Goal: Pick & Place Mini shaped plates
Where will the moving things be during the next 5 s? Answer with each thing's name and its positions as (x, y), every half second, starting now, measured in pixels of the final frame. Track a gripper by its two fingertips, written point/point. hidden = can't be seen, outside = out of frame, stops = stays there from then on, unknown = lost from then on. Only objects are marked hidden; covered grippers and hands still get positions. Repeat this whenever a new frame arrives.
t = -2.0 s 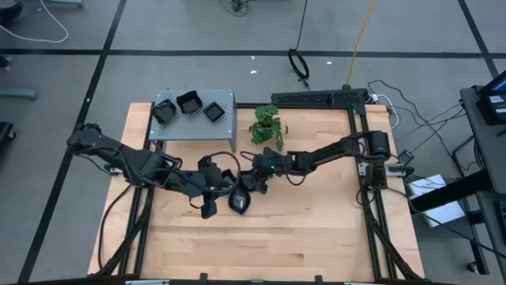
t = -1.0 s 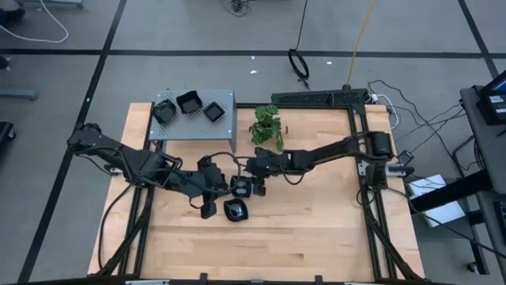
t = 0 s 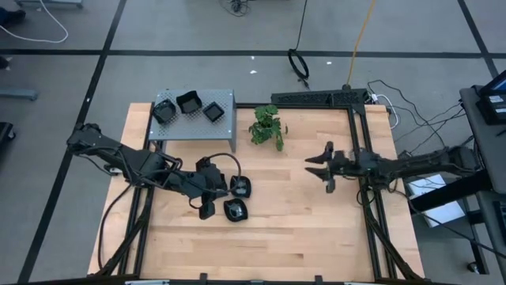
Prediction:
black square mini plate: hidden (217, 184) (217, 184) (217, 184) (217, 184) (217, 184) (217, 184) (218, 185) (225, 167) (217, 129) hidden
robot's left gripper: (228, 188)/(228, 194) (227, 188)/(227, 194) (220, 193)/(220, 199) (216, 192)/(217, 201) (217, 189)/(217, 200) (220, 187)/(221, 198) (222, 191)/(223, 201) (222, 195)/(222, 196) (230, 180)/(230, 181) (219, 134)/(219, 134) (195, 110)/(195, 111)

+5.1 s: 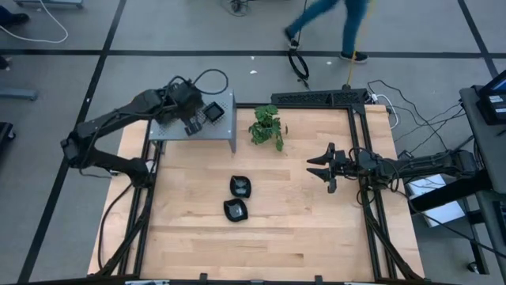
black leaf-shaped mini plate: (240, 187) (240, 187) (240, 187) (240, 187) (240, 187) (240, 187) (240, 187) (240, 187) (240, 187) (240, 187) (239, 175)
robot's left gripper: (193, 109)/(193, 109) (195, 104)/(195, 104) (195, 104)/(196, 105) (194, 102)/(195, 105) (193, 99)/(197, 106) (219, 143)/(221, 151) (230, 183)/(226, 191) (231, 188)/(225, 194) (235, 189)/(228, 193) (236, 189)/(231, 193) (235, 190)/(235, 190)

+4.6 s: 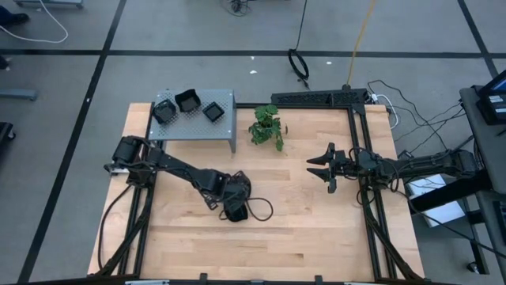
black leaf-shaped mini plate: (240, 187) (239, 172) (238, 164) hidden hidden hidden hidden hidden hidden hidden (164, 111)
robot's left gripper: (236, 190)/(232, 193) (236, 189)/(236, 189) (227, 153)/(227, 153) (181, 111)/(181, 111) (170, 108)/(170, 108) (169, 109)/(170, 109) (168, 108)/(171, 109) (175, 110)/(182, 112) (213, 155)/(214, 161) (223, 192)/(221, 198) (225, 207)/(219, 214)

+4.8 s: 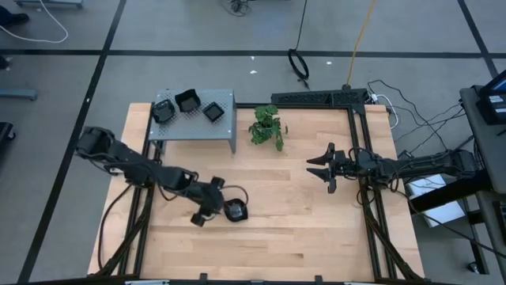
black leaf-shaped mini plate: (236, 210) (239, 207) (242, 205) (244, 186) (215, 124) (163, 89) (162, 89) hidden hidden hidden hidden
robot's left gripper: (224, 206)/(221, 213) (229, 205)/(223, 210) (232, 209)/(231, 210) (241, 202)/(241, 203) (220, 135)/(220, 135) (169, 91)/(170, 92) (178, 86)/(179, 87) (164, 87)/(165, 88) (166, 104)/(166, 104) (168, 112)/(168, 112) (168, 115)/(168, 115)

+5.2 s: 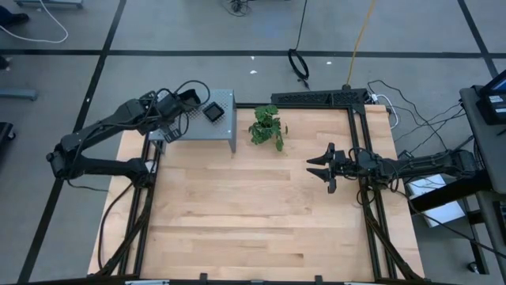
robot's left gripper: (168, 114)/(168, 115) (167, 111)/(170, 117) (175, 114)/(180, 122) (163, 121)/(167, 126) (194, 133)/(196, 139) (205, 155)/(206, 161) (206, 163)/(206, 170) (206, 168)/(206, 175) stops
robot's right gripper: (307, 168)/(308, 161) (307, 168)/(308, 161) (307, 168)/(308, 161) (307, 168)/(308, 161) (307, 168)/(308, 161) (307, 168)/(308, 161) (307, 168)/(308, 161) (307, 168)/(308, 161) (313, 164)/(313, 157) (323, 157)/(323, 150) (330, 147)/(330, 141)

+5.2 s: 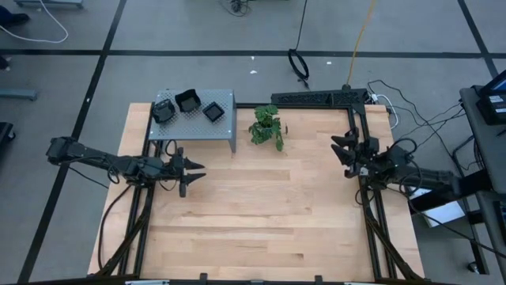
robot's left gripper: (206, 168)/(206, 175) (204, 160)/(205, 166) (196, 144)/(198, 149) (190, 136)/(192, 141) stops
robot's right gripper: (333, 144)/(333, 137) (332, 138)/(333, 132) (333, 131)/(335, 126) (335, 126)/(338, 121) stops

